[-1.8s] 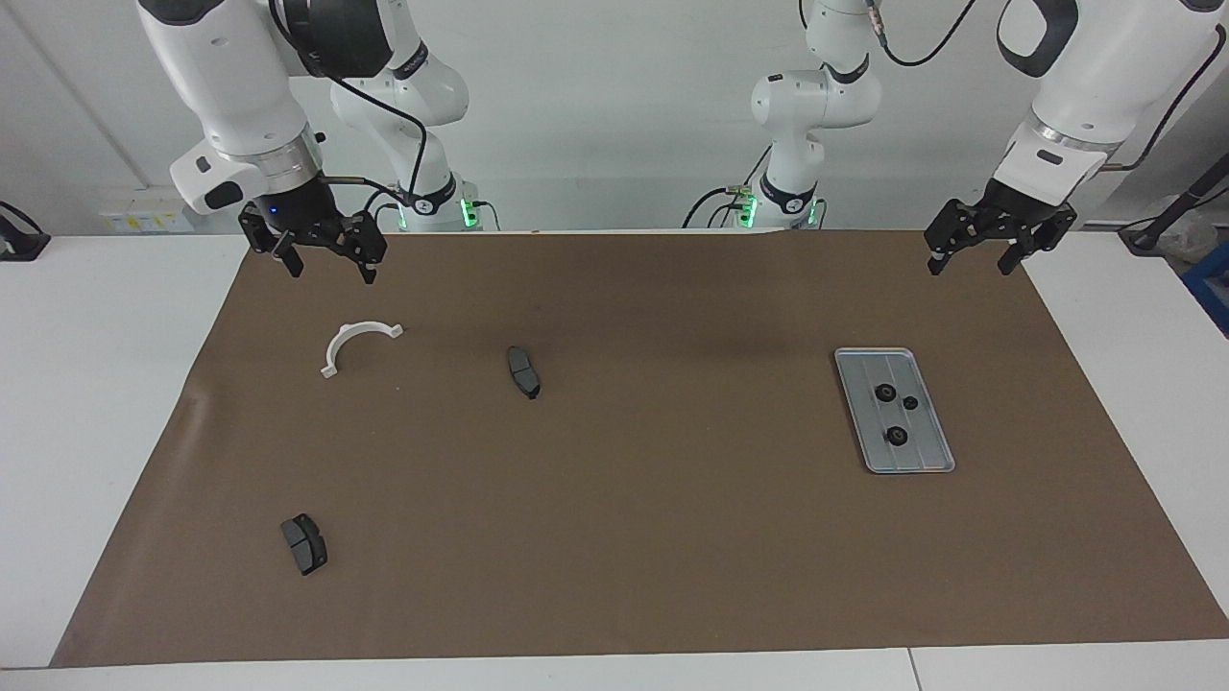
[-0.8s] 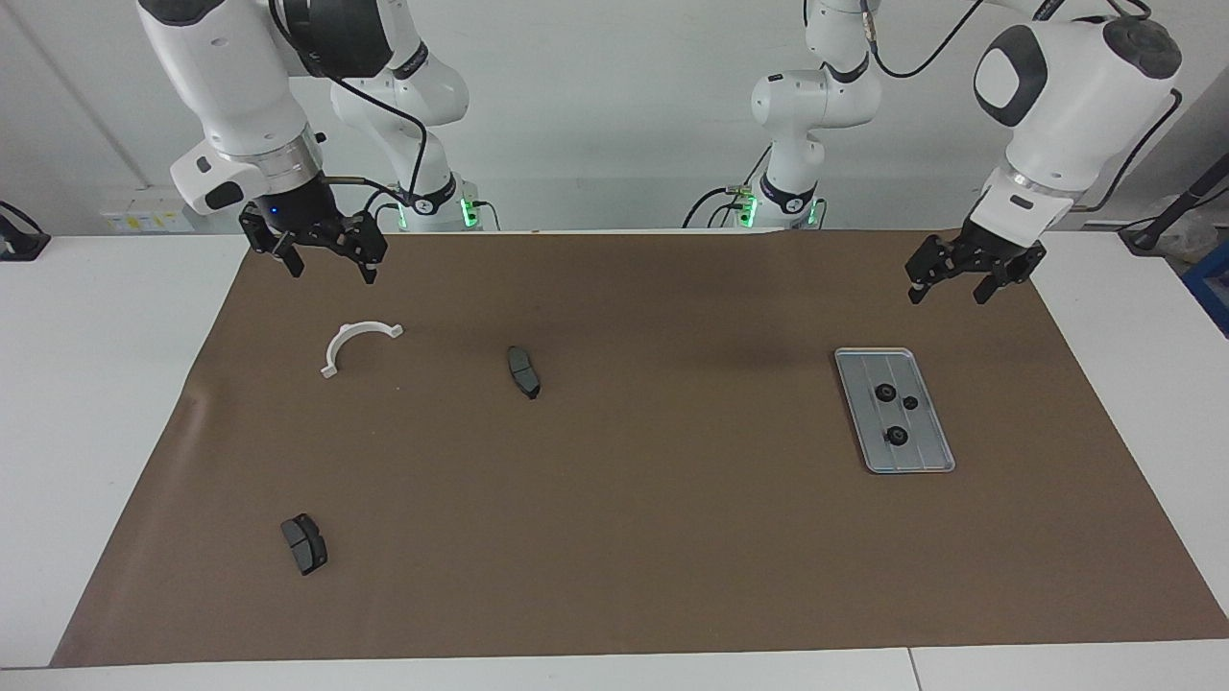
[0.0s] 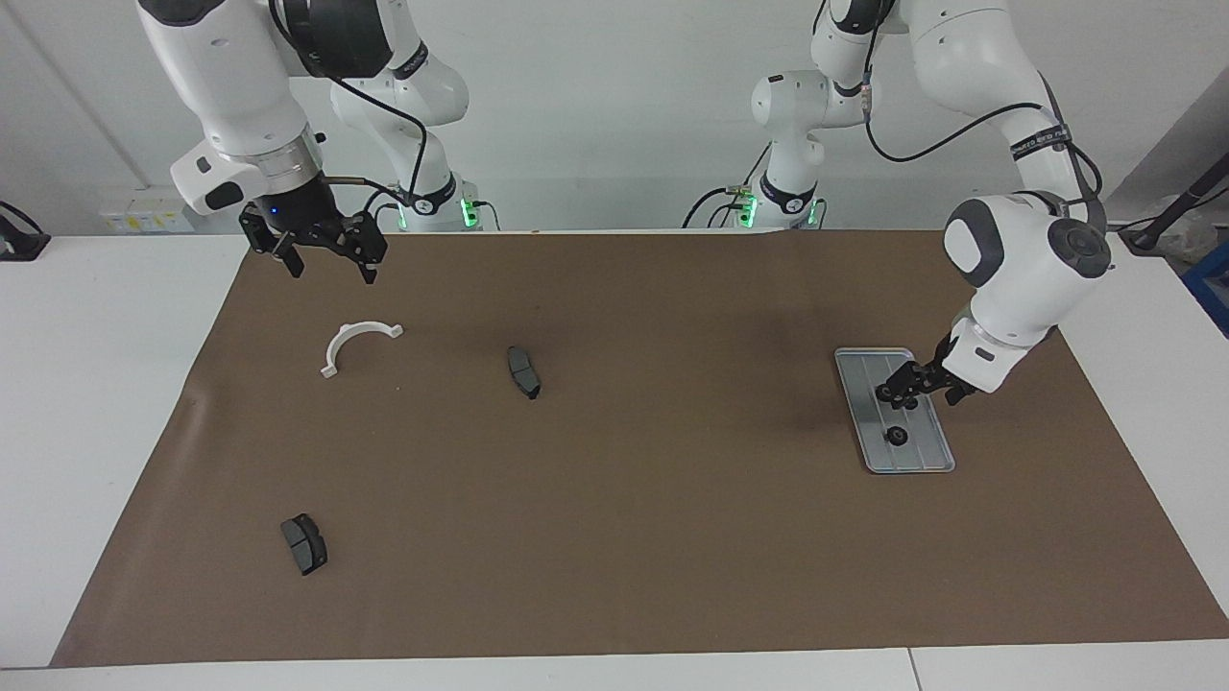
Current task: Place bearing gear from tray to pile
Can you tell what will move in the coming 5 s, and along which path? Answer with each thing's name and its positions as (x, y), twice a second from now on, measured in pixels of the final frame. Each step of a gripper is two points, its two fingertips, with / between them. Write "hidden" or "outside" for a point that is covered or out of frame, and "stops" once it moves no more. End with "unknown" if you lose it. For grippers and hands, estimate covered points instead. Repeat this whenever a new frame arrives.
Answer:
small black bearing gear: (910, 403) (910, 403) (910, 403) (910, 403) (910, 403) (910, 403) (910, 403) (880, 409) (807, 410) (708, 400) (674, 393)
robot's left gripper: (898, 405)/(950, 400) (899, 407)/(942, 401) (898, 408)/(933, 402) (898, 406)/(925, 402) (900, 406)/(920, 403) (901, 406)/(917, 404) (902, 406)/(914, 404) (899, 412)/(911, 411) (810, 419)/(823, 416) (683, 394)/(696, 392) (652, 391)/(685, 388)

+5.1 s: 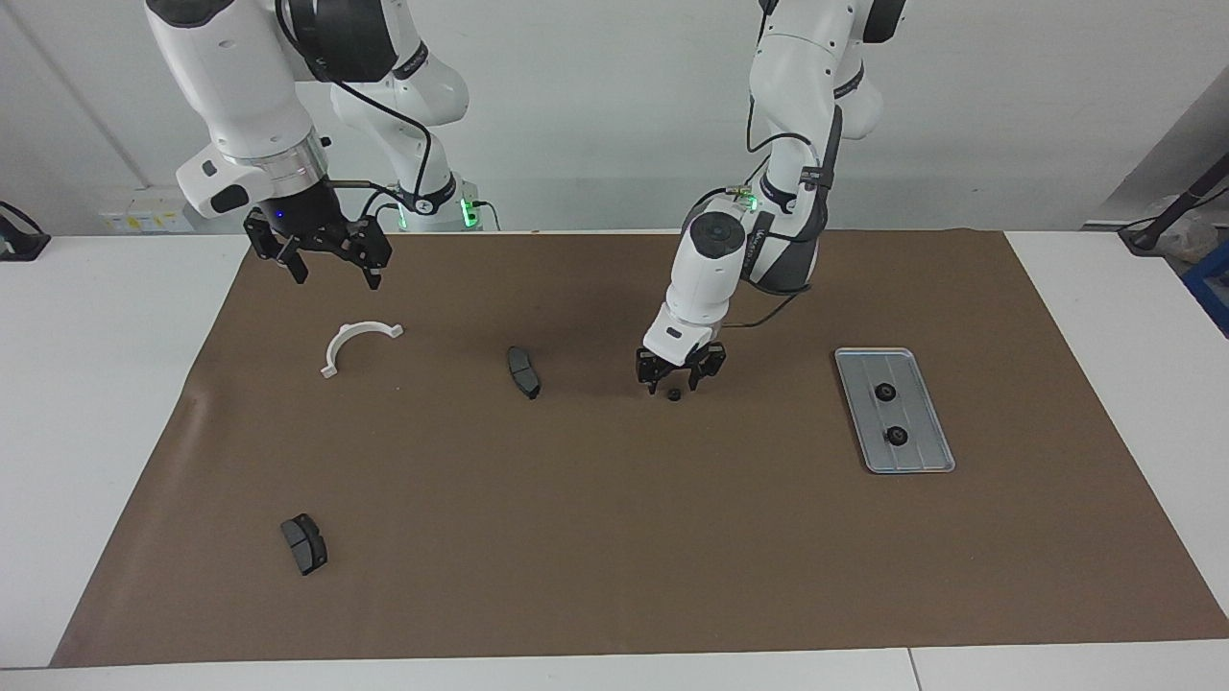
small black bearing gear: (674, 393) (674, 393) (674, 393) (674, 393) (674, 393) (674, 393) (674, 393) (674, 393) (674, 393) (624, 430) (514, 488)
black bearing gear: (897, 436) (897, 436) (897, 436) (897, 436) (897, 436) (897, 436) (897, 436) (889, 437) (839, 439) (750, 427) (670, 404)
robot's left gripper: (652, 393)/(689, 389) (776, 427)/(813, 421) (879, 430)/(915, 427) (884, 435)/(918, 433) (882, 441)/(913, 439) (882, 442)/(908, 440) (886, 443)/(904, 441) (884, 442)/(903, 441) (835, 446)/(853, 443) (748, 437)/(766, 433) (664, 410)/(683, 407)
robot's right gripper: (306, 279)/(373, 285) (419, 307)/(484, 307) (550, 341)/(608, 342) (617, 363)/(669, 365) (645, 388)/(695, 388) (648, 395)/(692, 394) (653, 393)/(690, 393) (661, 398)/(689, 397) (668, 400)/(681, 399) (629, 430)/(643, 431) (506, 491)/(520, 493)

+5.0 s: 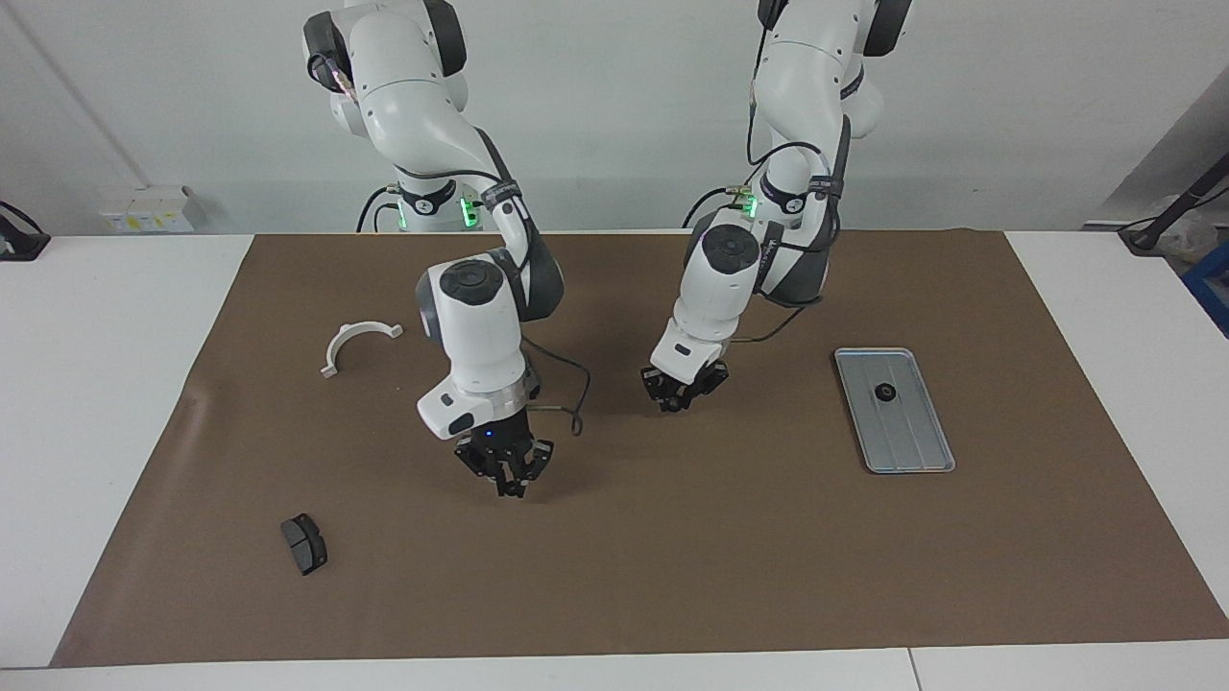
small black bearing gear: (511, 489) (446, 505) stops
black bearing gear: (668, 403) (663, 397) (663, 397) (663, 397) (663, 397) (663, 397) (663, 397) (663, 397) (661, 398) (639, 405) (572, 421)
black bearing gear: (885, 392) (885, 392) hidden (885, 392) (885, 392) (885, 392) (885, 392) (878, 399) (839, 403) (757, 402) (700, 407)
robot's left gripper: (663, 409)/(682, 407) (643, 401)/(684, 397) (763, 421)/(803, 413) (880, 413)/(920, 410) (872, 404)/(910, 403) (869, 398)/(899, 397) (875, 399)/(892, 398) (884, 405)/(902, 405) (830, 412)/(849, 410) (735, 404)/(754, 400) (682, 417)/(701, 413)
robot's right gripper: (503, 492)/(517, 494) (440, 505)/(454, 507) (422, 501)/(453, 506) (469, 480)/(525, 485) (590, 423)/(644, 427) (630, 402)/(682, 403) (638, 398)/(683, 398) (642, 396)/(678, 396) (650, 398)/(669, 398) (644, 407)/(663, 407) (573, 429)/(593, 432)

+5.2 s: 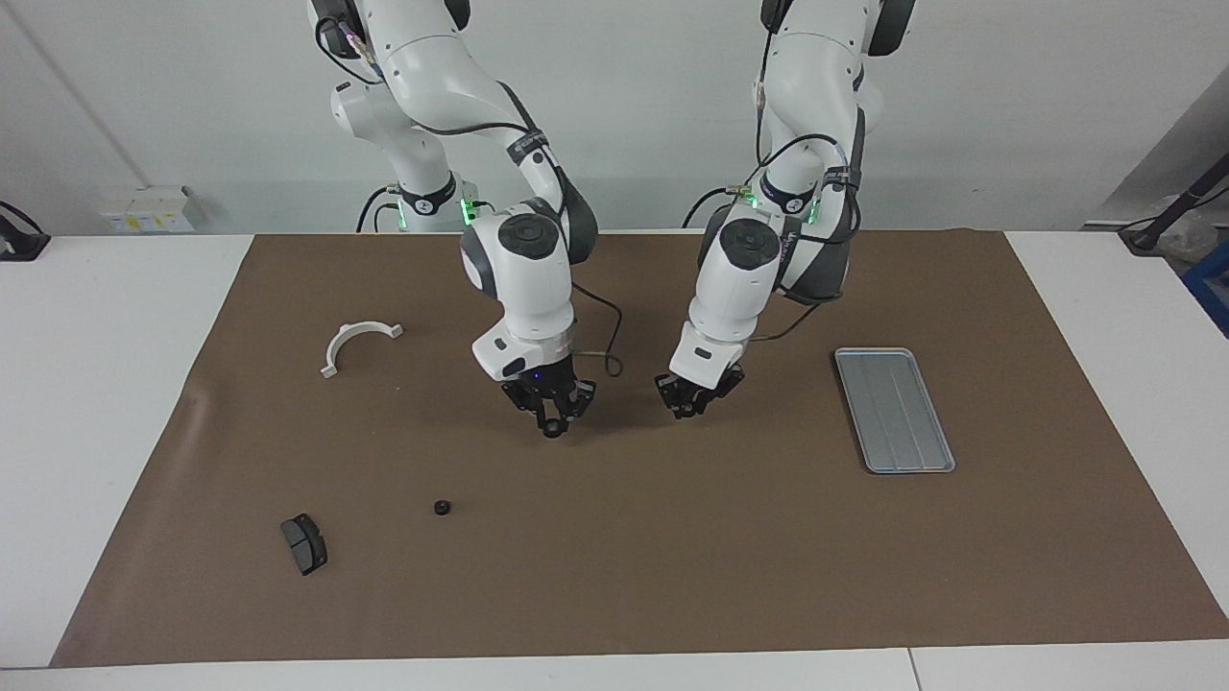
black bearing gear: (551, 426) (478, 397) (444, 373) stops
black bearing gear: (682, 409) (657, 395) (657, 395) (657, 395) (657, 395) (657, 395) (657, 395) (656, 395) (653, 395) (644, 407) (529, 418)
robot's left gripper: (677, 416)/(696, 412) (645, 397)/(668, 393) (708, 407)/(751, 396) (906, 371)/(953, 365) (946, 308)/(1001, 304) (934, 308)/(998, 304) (914, 291)/(975, 288) (917, 277)/(977, 274) (928, 284)/(989, 281) (922, 285)/(985, 282) (912, 284)/(975, 283)
robot's right gripper: (542, 425)/(562, 427) (468, 395)/(488, 396) (434, 374)/(453, 372) (429, 361)/(470, 356) (497, 369)/(551, 366) (602, 389)/(655, 389) (625, 401)/(677, 402) (633, 399)/(673, 399) (641, 402)/(663, 401) (634, 414)/(653, 413) (521, 424)/(542, 424)

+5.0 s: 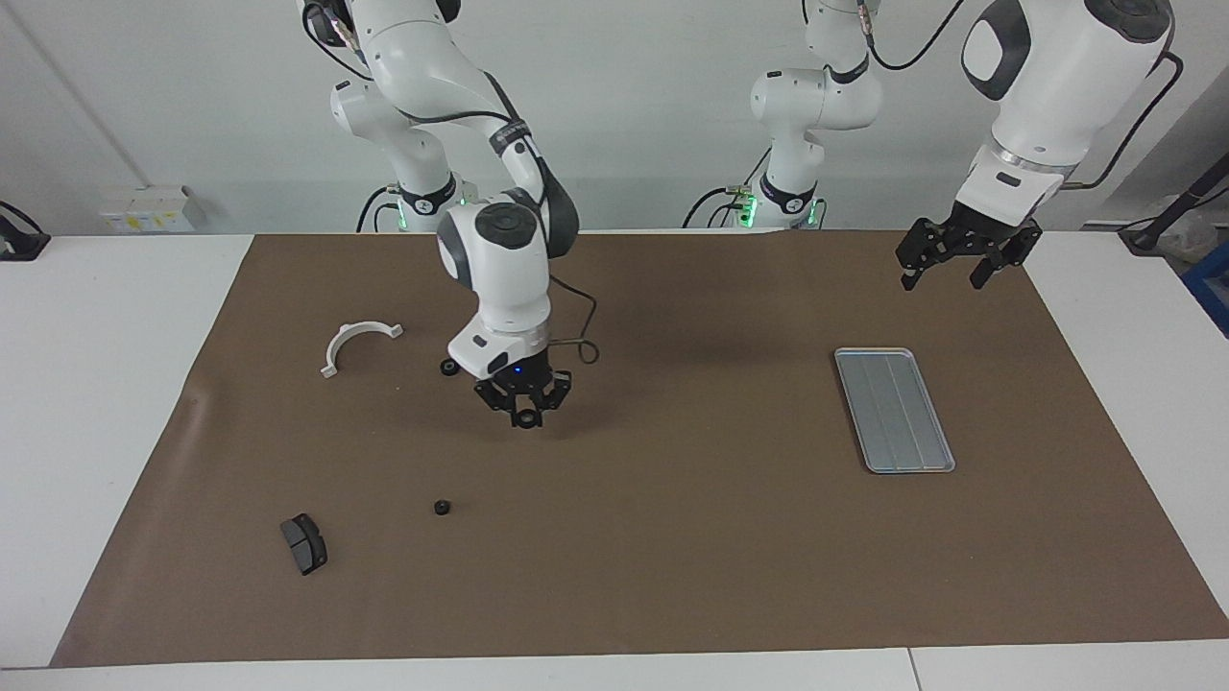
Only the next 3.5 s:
black bearing gear: (526, 418) (413, 405) (371, 394) stops
robot's right gripper: (517, 423)/(538, 423) (404, 411)/(424, 408) (363, 397)/(382, 393) (339, 395)/(393, 388) (318, 374)/(379, 376) (283, 309)/(351, 312) (280, 276)/(349, 279) (282, 271)/(351, 274)

